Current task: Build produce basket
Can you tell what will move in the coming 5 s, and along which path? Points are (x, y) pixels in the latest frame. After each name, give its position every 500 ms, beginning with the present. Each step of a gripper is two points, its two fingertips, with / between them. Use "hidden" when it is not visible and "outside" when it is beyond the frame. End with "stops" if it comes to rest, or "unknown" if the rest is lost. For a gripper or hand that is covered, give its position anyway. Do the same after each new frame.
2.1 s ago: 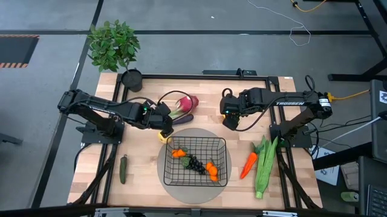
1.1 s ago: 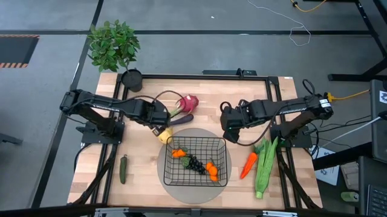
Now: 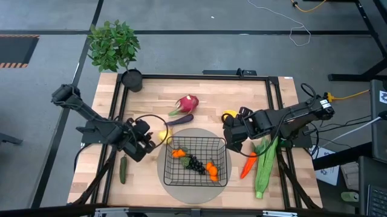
yellow pear: (165, 136) (165, 136) (167, 131) (169, 131) (171, 132) (166, 133) (148, 151) (139, 158) (138, 160) (141, 161) (143, 162)
robot's left gripper: (151, 129)/(154, 133) (159, 138)/(160, 141) (161, 132)/(163, 134) (161, 121)/(164, 123) (168, 123)/(170, 125) (163, 129)/(165, 131) (137, 129)/(140, 131) (141, 124)/(144, 126) (151, 125)/(154, 128) (146, 156)/(147, 159) (139, 180)/(141, 183)

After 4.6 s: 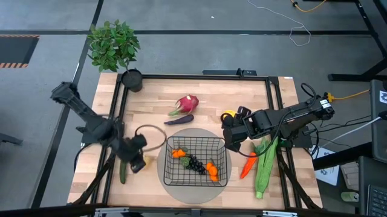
yellow pear: (142, 162) (143, 162) (143, 162) (143, 162) (144, 161) (145, 160) (147, 159) (139, 154) (157, 143) (188, 147) (206, 154)
robot's left gripper: (144, 161)/(145, 164) (140, 181)/(142, 183) (137, 173)/(139, 176) (135, 173)/(138, 177) (131, 167)/(137, 173) (136, 161)/(142, 168) (139, 160)/(144, 165) (130, 156)/(133, 158) (150, 144)/(152, 146) (183, 143)/(185, 151) (180, 149)/(182, 159)

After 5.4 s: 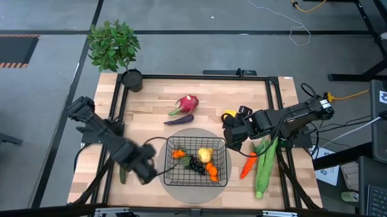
green cucumber: (123, 169) hidden hidden hidden (160, 143) (170, 153) (183, 165) (196, 177) stops
robot's left gripper: (141, 161)/(146, 169) (115, 161)/(124, 165) (120, 165)/(128, 167) (134, 160)/(137, 162) (154, 141)/(156, 143) (177, 143)/(179, 150) (177, 144)/(179, 152) (161, 133)/(163, 141) (159, 127)/(160, 134) (155, 129)/(153, 136) (154, 129)/(153, 135)

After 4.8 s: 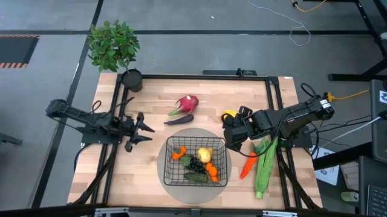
yellow starfruit: (232, 118) (232, 118) (232, 118) (232, 118) (232, 118) (231, 117) (228, 114) (216, 112) (198, 138) (195, 152) (194, 152)
robot's right gripper: (229, 133)/(232, 123) (229, 133)/(232, 123) (229, 133)/(233, 124) (242, 135)/(248, 127) (232, 116)/(238, 109) (229, 121)/(234, 115) (230, 120)/(233, 117) (219, 112)/(219, 112) (202, 141)/(202, 140) (193, 149)/(192, 141) (191, 146)/(189, 135)

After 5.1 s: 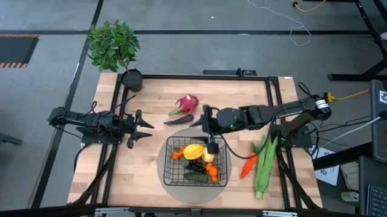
purple eggplant: (180, 121) (180, 121) (180, 121) (180, 121) (180, 120) (180, 118) (179, 115) (183, 142) (190, 156) (193, 163) (193, 163)
robot's right gripper: (191, 138)/(190, 128) (192, 102)/(194, 92) (188, 107)/(190, 100) (178, 118)/(179, 110) (181, 124)/(181, 116) (181, 122)/(181, 119) (180, 117)/(181, 114) (188, 148)/(188, 144) (192, 161)/(193, 154) (194, 167)/(195, 159) (211, 159)/(211, 150)

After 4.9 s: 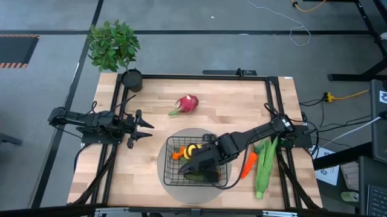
orange carrot: (250, 161) (250, 161) (250, 161) (250, 161) (250, 161) (251, 161) (250, 159) (251, 150) (250, 134) (228, 115) (204, 136)
robot's right gripper: (204, 165)/(204, 156) (211, 136)/(214, 128) (230, 147)/(233, 139) (249, 149)/(256, 146) (244, 163)/(251, 161) (247, 166)/(254, 166) (248, 161)/(255, 160) (245, 152)/(249, 150) (256, 134)/(259, 133) (223, 114)/(226, 111) (189, 142)/(190, 139)

